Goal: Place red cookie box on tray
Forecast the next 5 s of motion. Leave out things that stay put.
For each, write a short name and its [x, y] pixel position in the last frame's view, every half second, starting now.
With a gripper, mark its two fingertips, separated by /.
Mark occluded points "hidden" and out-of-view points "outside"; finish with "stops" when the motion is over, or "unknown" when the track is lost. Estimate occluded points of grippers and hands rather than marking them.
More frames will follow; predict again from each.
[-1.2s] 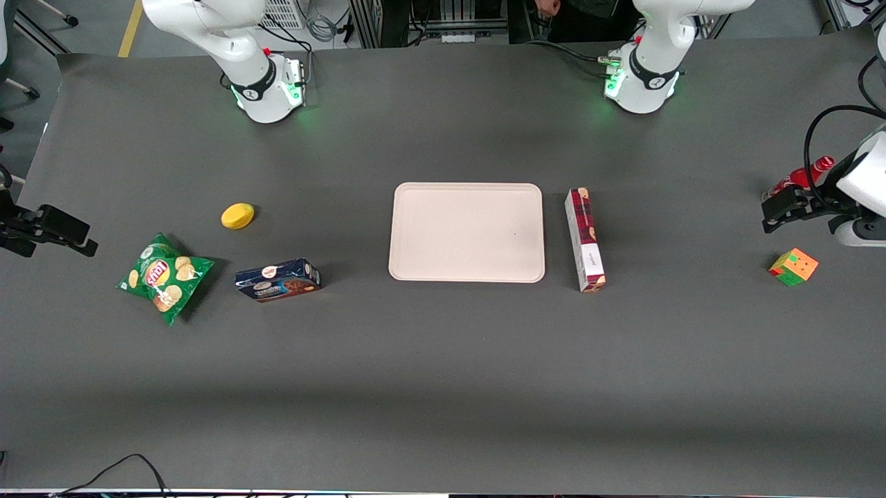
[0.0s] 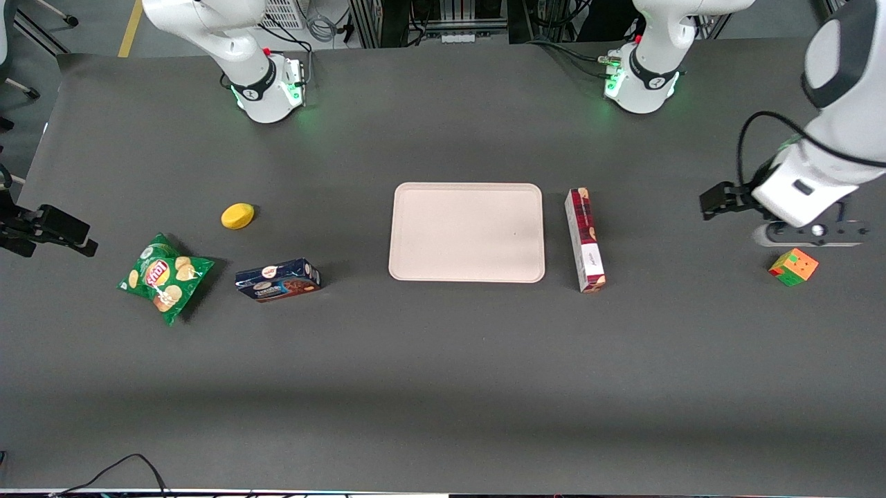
red cookie box: [584, 239] [584, 239] [584, 239] [584, 239] [584, 239] [584, 239] [584, 239] [584, 240] [592, 241] [618, 243] [655, 225]
gripper: [708, 215]/[763, 214] [645, 211]/[691, 207] [609, 213]/[651, 210] [591, 218]/[630, 216] [570, 224]/[607, 222] [566, 227]/[602, 226] [564, 228]/[597, 227] [562, 231]/[592, 231] [572, 238]/[584, 237] [600, 238]/[613, 237] [640, 217]/[656, 216]

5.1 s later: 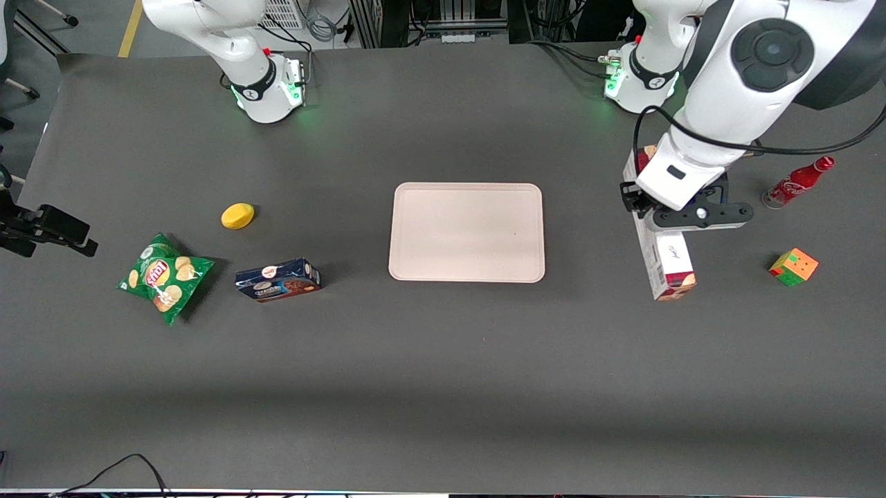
red cookie box: [659, 223] [584, 212] [532, 210] [521, 216] [515, 220] stops
gripper: [639, 214]/[655, 213] [576, 200]/[591, 199] [510, 198]/[522, 197] [511, 209]/[523, 208] [507, 212]/[517, 211] [507, 216]/[527, 215] [502, 220]/[537, 218] [517, 224]/[558, 219] [607, 203]/[663, 202] [697, 200]/[757, 199] [709, 201]/[768, 197]

